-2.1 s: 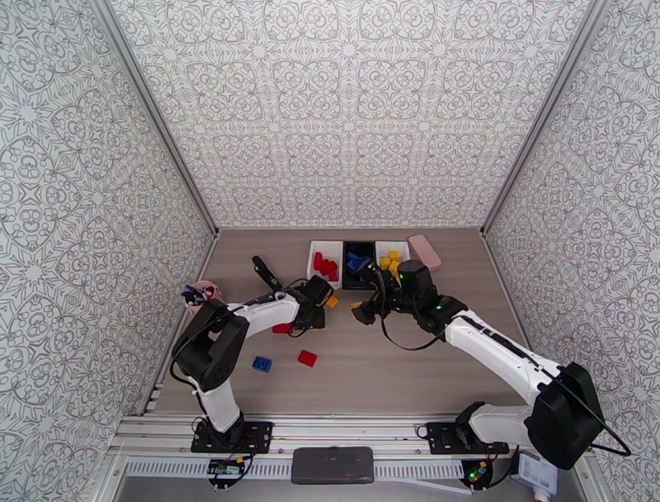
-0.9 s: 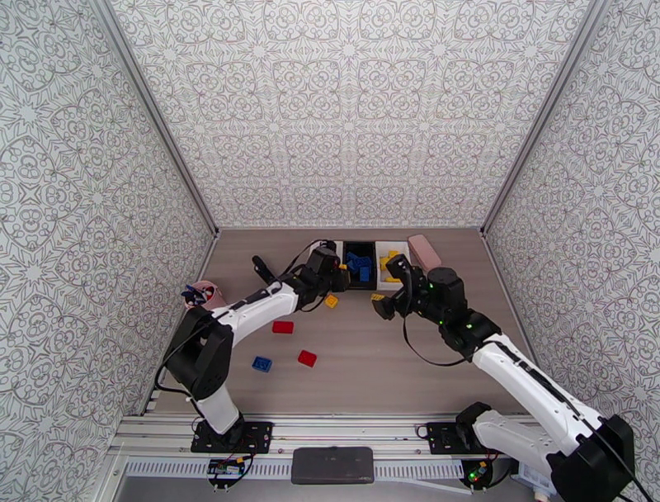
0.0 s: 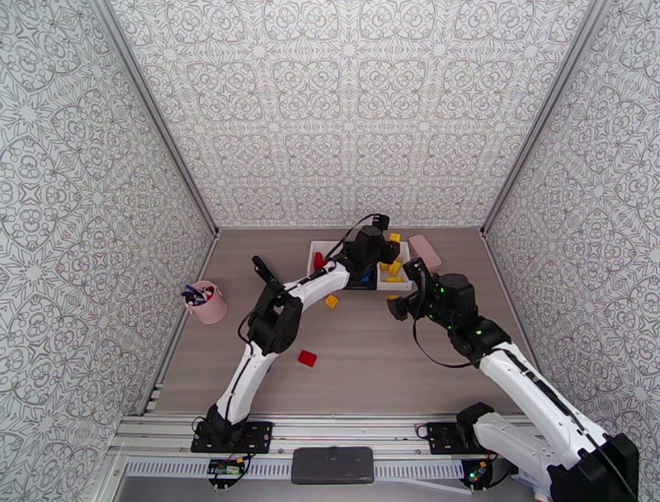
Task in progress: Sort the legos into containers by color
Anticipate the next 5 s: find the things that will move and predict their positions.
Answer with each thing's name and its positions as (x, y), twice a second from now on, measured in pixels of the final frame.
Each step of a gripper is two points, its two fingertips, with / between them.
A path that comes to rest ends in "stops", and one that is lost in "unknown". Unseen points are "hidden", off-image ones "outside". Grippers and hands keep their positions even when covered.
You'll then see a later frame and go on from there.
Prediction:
yellow lego brick: (395, 239) hidden hidden hidden (396, 263) (396, 263) (396, 263) (396, 263) hidden hidden hidden
left gripper: (389, 239)/(398, 245) (368, 241)/(385, 250) (347, 244)/(372, 256) (317, 257)/(348, 272) (288, 290)/(320, 308) (283, 313)/(313, 335) (286, 314)/(316, 337) (290, 312)/(320, 335) (313, 302)/(341, 325) (301, 302)/(331, 320) (289, 302)/(321, 315)
right gripper: (391, 297)/(410, 272) (384, 298)/(403, 272) (377, 298)/(395, 272) (362, 301)/(378, 275) (337, 304)/(352, 281) (324, 304)/(339, 285) (324, 306)/(337, 291) (329, 304)/(337, 294) (362, 269)/(371, 261) (361, 270)/(374, 260) (360, 272)/(377, 258)

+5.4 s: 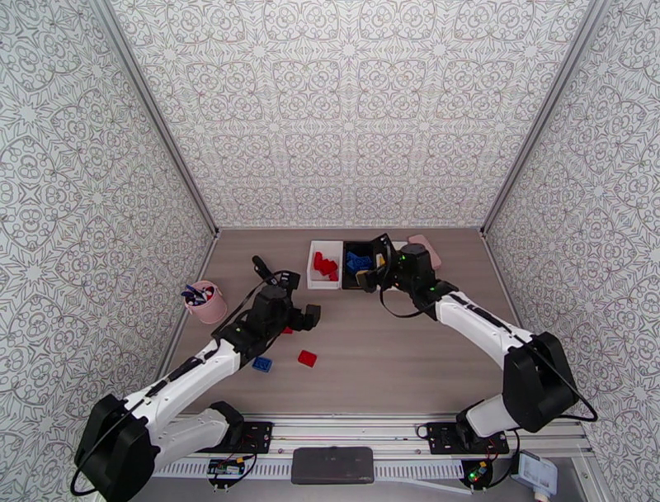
red lego brick: (283, 327) (283, 327) (283, 327) (283, 327) hidden hidden hidden hidden (331, 260) stops
left gripper: (279, 303)/(313, 311) (272, 311)/(305, 318) (264, 320)/(297, 324) (270, 325)/(294, 327) (278, 313)/(299, 314) (297, 281)/(317, 282) (313, 253)/(334, 255) (305, 247)/(336, 248) (282, 247)/(318, 246) (250, 272)/(284, 267) (246, 273)/(280, 268)
right gripper: (360, 274)/(379, 257) (344, 295)/(360, 272) (329, 316)/(341, 286) (329, 316)/(341, 286) (333, 310)/(345, 281) (338, 301)/(352, 273) (340, 295)/(356, 269) (340, 297)/(355, 271) (326, 319)/(341, 291) (305, 366)/(317, 336) (299, 372)/(308, 344)

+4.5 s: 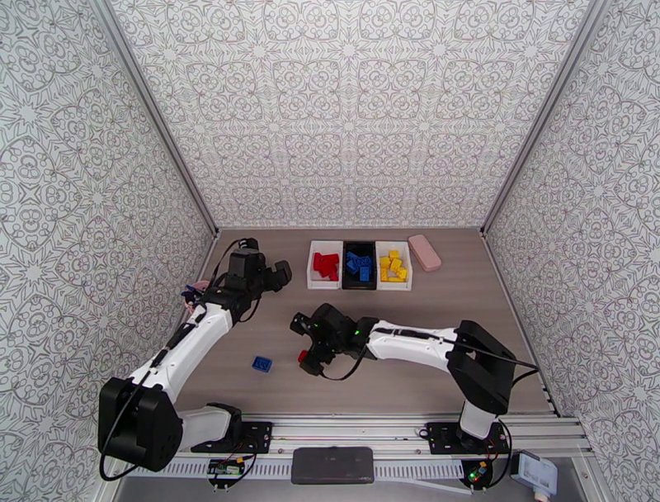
red lego brick: (307, 358) (307, 358) hidden hidden hidden hidden hidden hidden hidden (331, 255) (331, 255)
left gripper: (250, 272)/(284, 267) (246, 273)/(280, 268) (246, 273)/(280, 268) (252, 276)/(286, 275) (260, 282)/(295, 287) (271, 292)/(305, 303) (281, 300)/(312, 318) (275, 302)/(308, 314) (259, 318)/(291, 315) (251, 348)/(277, 330) (251, 375)/(273, 348)
right gripper: (305, 366)/(317, 336) (299, 372)/(308, 344) (302, 366)/(308, 348) (313, 346)/(319, 334) (330, 319)/(338, 308) (336, 288)/(345, 279) (328, 260)/(339, 253) (325, 252)/(341, 245) (324, 255)/(348, 242) (328, 261)/(352, 243) (330, 269)/(351, 247)

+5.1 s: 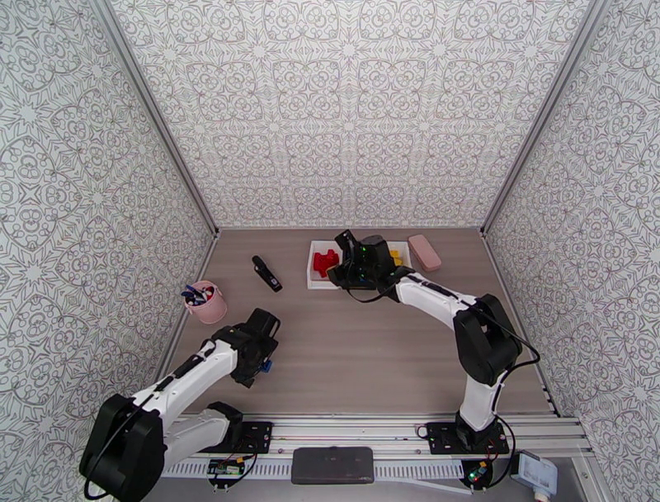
blue lego brick: (262, 364) (261, 364) (261, 364) hidden hidden hidden hidden hidden hidden (360, 261) (360, 261)
left gripper: (252, 380)/(272, 351) (255, 376)/(270, 354) (259, 372)/(267, 356) (282, 325)/(292, 316) (305, 278)/(317, 275) (328, 250)/(342, 251) (340, 253)/(355, 255) (304, 267)/(328, 269) (267, 282)/(300, 282) (233, 295)/(273, 294) (217, 303)/(258, 299)
right gripper: (330, 271)/(351, 248) (331, 269)/(352, 247) (331, 267)/(354, 246) (341, 274)/(363, 252) (351, 282)/(372, 258) (359, 285)/(379, 261) (366, 284)/(388, 262) (385, 286)/(414, 271) (404, 288)/(440, 280) (423, 289)/(465, 288) (429, 286)/(470, 287)

